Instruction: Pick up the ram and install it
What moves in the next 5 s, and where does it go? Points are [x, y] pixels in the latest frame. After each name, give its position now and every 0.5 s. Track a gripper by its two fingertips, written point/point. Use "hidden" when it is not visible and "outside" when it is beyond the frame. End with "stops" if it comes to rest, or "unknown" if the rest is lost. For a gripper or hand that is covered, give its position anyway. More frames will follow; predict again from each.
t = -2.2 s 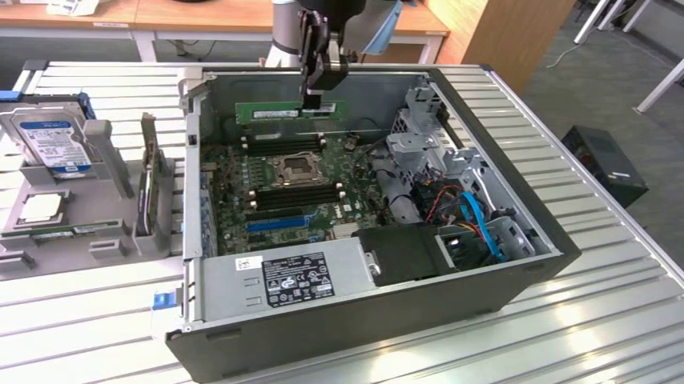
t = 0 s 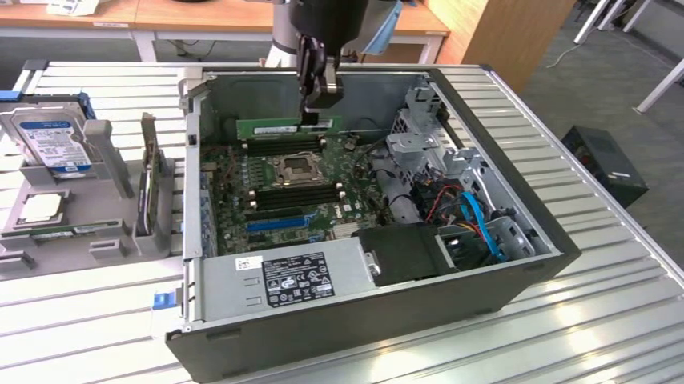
green RAM stick: [290, 127] [291, 128] [292, 129] [295, 129] [300, 129] [302, 129] [302, 129] [302, 131] [302, 135] [302, 138] [302, 142]
robot gripper: [310, 125]/[310, 121] [311, 125]/[311, 121] [312, 126]/[312, 121] [315, 126]/[315, 122] [322, 126]/[322, 122] [323, 126]/[323, 122] [323, 126]/[323, 122] [323, 128]/[323, 124] [322, 132]/[322, 127] [322, 136]/[322, 132] [321, 140]/[321, 136]

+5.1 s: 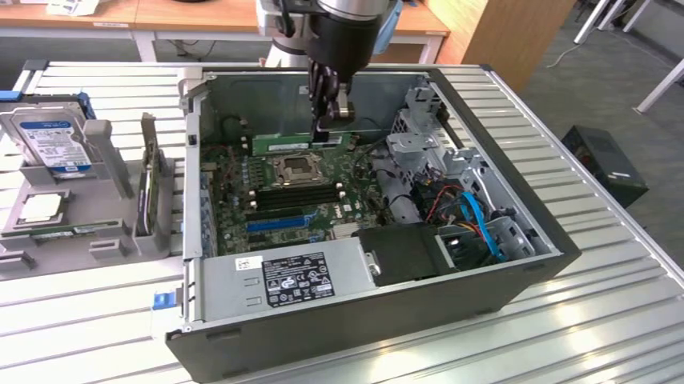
green RAM stick: [302, 143] [301, 148] [300, 152] [300, 156] [299, 160] [299, 164] [299, 167] [299, 171] [299, 173] stops
robot gripper: [321, 141]/[321, 137] [320, 147]/[320, 142] [318, 151]/[318, 147] [318, 154]/[318, 150] [317, 158]/[317, 154] [317, 162]/[317, 157] [317, 165]/[317, 161] [316, 169]/[316, 164] [316, 171]/[316, 167] [316, 174]/[316, 170] [315, 177]/[315, 173]

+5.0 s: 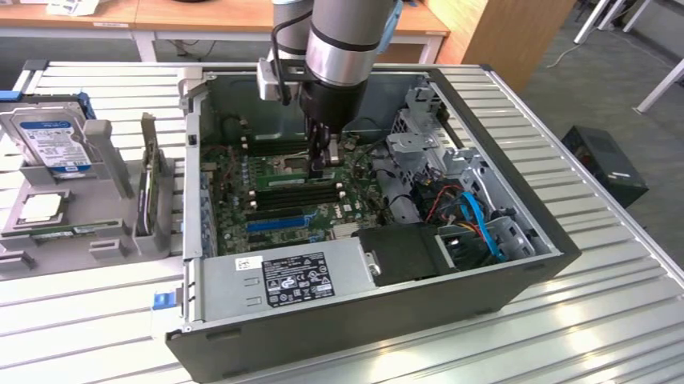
green RAM stick: [298, 178] [299, 178] [300, 179] [301, 179] [301, 182] [301, 185] [301, 188] stops

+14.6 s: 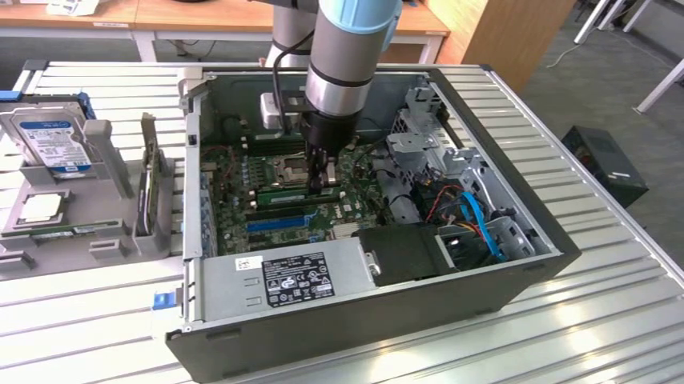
robot gripper: [314, 194]/[314, 190] [314, 194]/[314, 190] [314, 194]/[314, 190] [314, 194]/[314, 190] [314, 195]/[314, 188] [314, 194]/[314, 187] [314, 193]/[314, 186] [315, 187]/[315, 179] [316, 181]/[316, 174] [317, 175]/[317, 167] [319, 169]/[319, 161]

